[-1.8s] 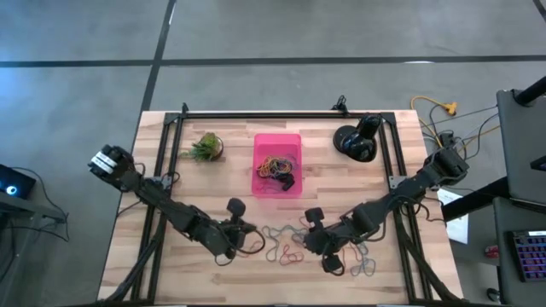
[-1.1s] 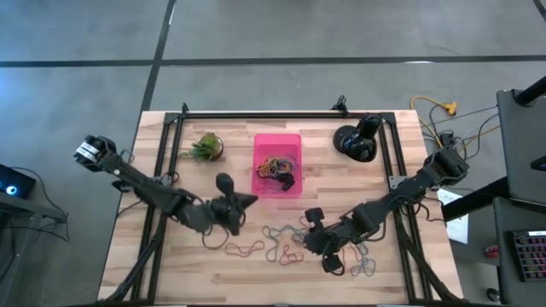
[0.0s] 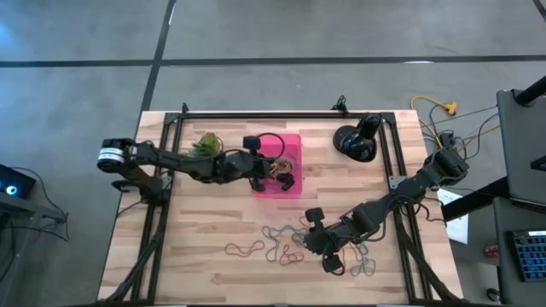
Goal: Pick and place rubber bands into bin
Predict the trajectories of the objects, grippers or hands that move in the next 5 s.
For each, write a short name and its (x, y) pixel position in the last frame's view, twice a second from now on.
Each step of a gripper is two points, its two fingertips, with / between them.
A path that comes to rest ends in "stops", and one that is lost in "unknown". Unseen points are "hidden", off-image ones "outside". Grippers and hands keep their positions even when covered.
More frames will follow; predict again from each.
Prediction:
red rubber band: (329, 260) (329, 260) (329, 260) (329, 260) (329, 260) (329, 260) (329, 260) (329, 260) (328, 259) (320, 248) (307, 225)
robot's left gripper: (274, 158)/(274, 158) (275, 155)/(275, 159) (266, 173)/(266, 178) (255, 179)/(255, 185) stops
robot's right gripper: (306, 246)/(305, 243) (306, 246)/(305, 243) (318, 241)/(318, 238) (333, 254)/(333, 251) (336, 250)/(336, 247) (339, 247)/(340, 244) (339, 251)/(340, 245) (341, 249)/(341, 245) (335, 247)/(335, 247) (317, 234)/(317, 234) (305, 199)/(305, 199)

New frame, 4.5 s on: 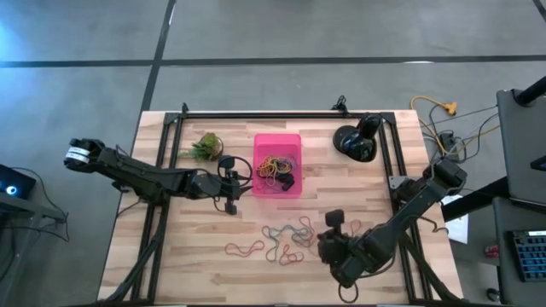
red rubber band: (321, 250) (308, 227) (291, 201) (276, 180) (273, 176) stops
robot's left gripper: (252, 179)/(253, 185) (252, 179)/(253, 185) (252, 179)/(253, 185) (252, 179)/(252, 185) (252, 179)/(252, 185) (252, 180)/(252, 185) (252, 188)/(252, 194) (251, 213)/(250, 219) (252, 236)/(249, 242) (260, 239)/(257, 244) (261, 240)/(259, 245)
robot's right gripper: (319, 235)/(319, 235) (305, 202)/(305, 202) (296, 164)/(296, 164) (282, 152)/(282, 152) (279, 162)/(279, 160) (279, 169)/(280, 162) (291, 177)/(291, 171) (301, 212)/(300, 207) (312, 239)/(311, 235) (317, 247)/(317, 244) (321, 249)/(320, 245)

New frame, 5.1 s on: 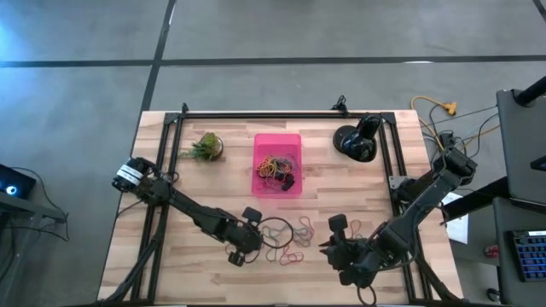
red rubber band: (245, 249) (245, 249) (244, 249) (244, 249) (243, 246) hidden (259, 207) (268, 183) (275, 169) stops
robot's left gripper: (260, 239)/(258, 245) (261, 238)/(259, 244) (256, 238)/(255, 242) (254, 237)/(254, 237) (252, 220)/(252, 220) (256, 210)/(256, 210) (258, 197)/(258, 197) (268, 174)/(268, 174) (275, 150)/(275, 150) stops

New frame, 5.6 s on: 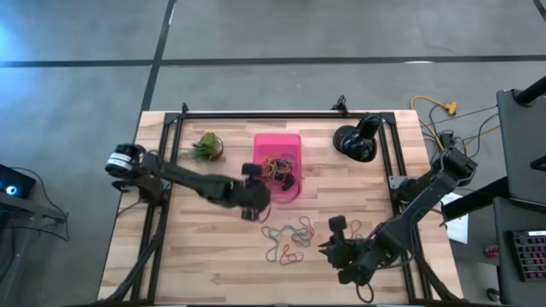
red rubber band: (305, 231) (305, 231) (305, 231) (305, 231) (305, 231) (305, 231) (305, 232) (303, 226) (293, 204) (284, 171) (279, 165)
robot's left gripper: (265, 185)/(264, 191) (255, 207)/(254, 214) (244, 221)/(243, 228) (238, 229)/(236, 235) stops
robot's right gripper: (320, 249)/(320, 246) (315, 246)/(315, 243) (311, 244)/(311, 241) (308, 238)/(308, 235) (308, 239)/(308, 236) (308, 237)/(308, 237) (307, 237)/(307, 237) (301, 221)/(301, 221) (292, 195)/(292, 195) (283, 160)/(283, 160) (281, 157)/(281, 157)

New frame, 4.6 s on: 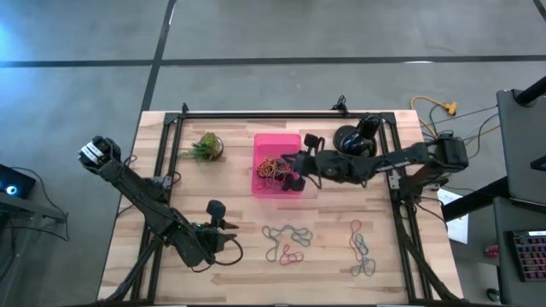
green rubber band: (361, 246) (361, 246) (361, 246) (361, 246) hidden hidden hidden hidden hidden hidden (324, 242)
robot's left gripper: (238, 228)/(237, 234) (238, 228)/(237, 234) (238, 227)/(237, 234) (246, 230)/(244, 237) (250, 225)/(249, 231) stops
robot's right gripper: (282, 156)/(282, 156) (280, 159)/(280, 158) (281, 177)/(282, 170) (307, 214)/(307, 209) (340, 242)/(340, 238) (359, 244)/(360, 240) (360, 240)/(363, 234) (360, 240)/(362, 234) (357, 242)/(358, 241) (348, 241)/(348, 241) (326, 240)/(326, 240)

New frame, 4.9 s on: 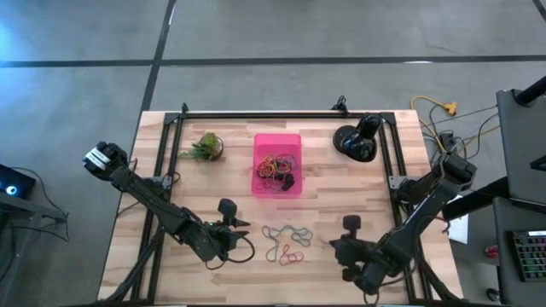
green rubber band: (327, 245) (315, 229) (294, 198) (278, 172) (279, 169) stops
robot's left gripper: (250, 225)/(249, 231) (250, 225)/(249, 231) (250, 225)/(249, 231) (250, 225)/(249, 231) (250, 224)/(249, 231) (250, 224)/(249, 231) (257, 239)/(254, 245) (269, 237)/(267, 243) (268, 232)/(266, 238) stops
robot's right gripper: (330, 241)/(330, 241) (316, 222)/(316, 222) (296, 184)/(296, 184) (283, 154)/(283, 154) (282, 154)/(282, 154) (280, 162)/(281, 156) (286, 190)/(286, 184) (300, 227)/(299, 223) (306, 241)/(306, 238) stops

